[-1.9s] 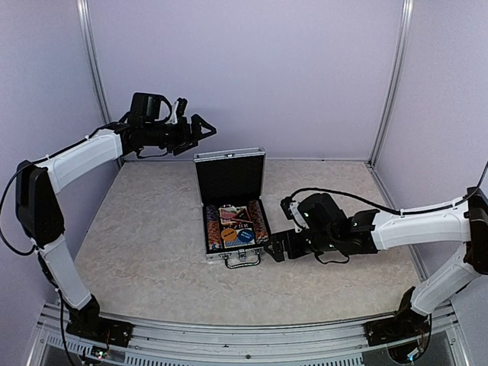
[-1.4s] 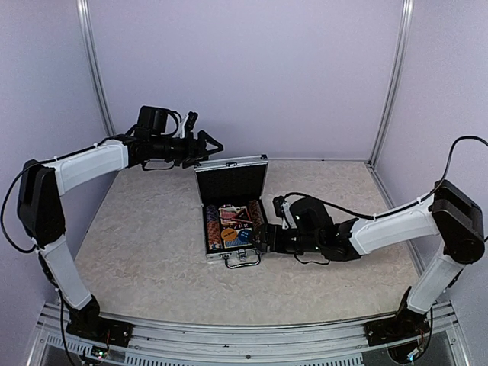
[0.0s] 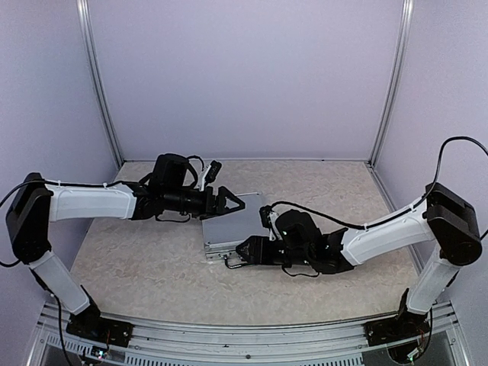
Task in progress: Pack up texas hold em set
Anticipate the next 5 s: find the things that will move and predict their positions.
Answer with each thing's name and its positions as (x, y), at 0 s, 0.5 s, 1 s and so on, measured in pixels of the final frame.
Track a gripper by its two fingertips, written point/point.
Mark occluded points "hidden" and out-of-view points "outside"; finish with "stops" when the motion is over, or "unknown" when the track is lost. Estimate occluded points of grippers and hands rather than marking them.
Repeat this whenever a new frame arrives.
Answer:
robot's left gripper: (227, 210)/(243, 206) (217, 224)/(235, 219) (199, 234)/(217, 227) (196, 250)/(214, 241) (204, 250)/(221, 240) (206, 246)/(219, 238) (207, 244)/(219, 235) (207, 244)/(219, 235) (208, 248)/(220, 239) (208, 241)/(220, 231) (208, 240)/(220, 231)
robot's right gripper: (237, 249)/(253, 250) (233, 260)/(249, 259) (229, 257)/(245, 256) (229, 245)/(243, 244) (230, 245)/(244, 244) (231, 248)/(245, 246) (232, 250)/(246, 247) (232, 254)/(245, 250) (233, 255)/(247, 250) (230, 255)/(245, 249) (226, 254)/(241, 248)

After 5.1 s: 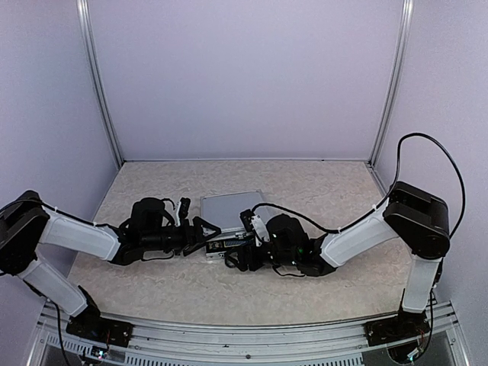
robot's left gripper: (208, 241)/(220, 231) (208, 239)/(220, 230) (208, 239)/(220, 229) (209, 241)/(220, 231) (209, 237)/(220, 227) (209, 236)/(220, 226) (210, 239)/(221, 228) (212, 245)/(226, 232) (196, 232)/(210, 218) (197, 238)/(213, 226) (221, 230)/(235, 219)
robot's right gripper: (226, 254)/(241, 247) (229, 250)/(244, 243) (227, 255)/(241, 248) (232, 261)/(246, 253) (228, 254)/(243, 244) (227, 260)/(241, 248) (231, 274)/(241, 260) (242, 274)/(254, 263) (240, 263)/(254, 258) (235, 258)/(252, 256) (236, 260)/(252, 257)

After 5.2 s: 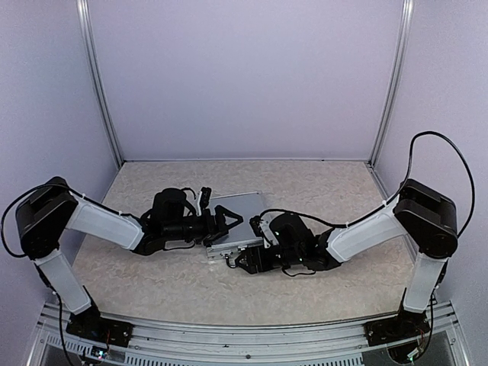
robot's left gripper: (227, 231)/(242, 220) (232, 230)/(245, 220) (234, 230)/(247, 220) (234, 230)/(247, 220) (234, 230)/(247, 220) (234, 230)/(247, 220) (234, 230)/(247, 220) (235, 230)/(248, 220) (234, 229)/(247, 218) (235, 230)/(249, 220) (243, 216)/(254, 207)
robot's right gripper: (236, 261)/(253, 258) (231, 261)/(246, 259) (230, 256)/(243, 256) (227, 250)/(242, 249) (226, 249)/(241, 246) (233, 249)/(249, 245) (236, 263)/(250, 259) (238, 262)/(242, 261) (242, 257)/(244, 257) (236, 258)/(236, 258) (257, 255)/(274, 245)

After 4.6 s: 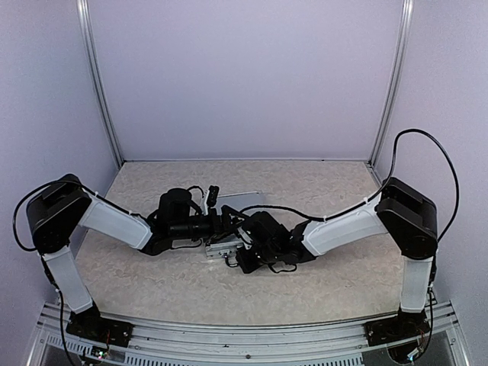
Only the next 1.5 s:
robot's left gripper: (236, 230)/(249, 220) (236, 216)/(248, 206) (180, 215)/(198, 208) (135, 213)/(148, 210)
robot's right gripper: (238, 258)/(239, 258) (260, 251)/(280, 239) (307, 238)/(332, 230) (341, 229)/(364, 223)

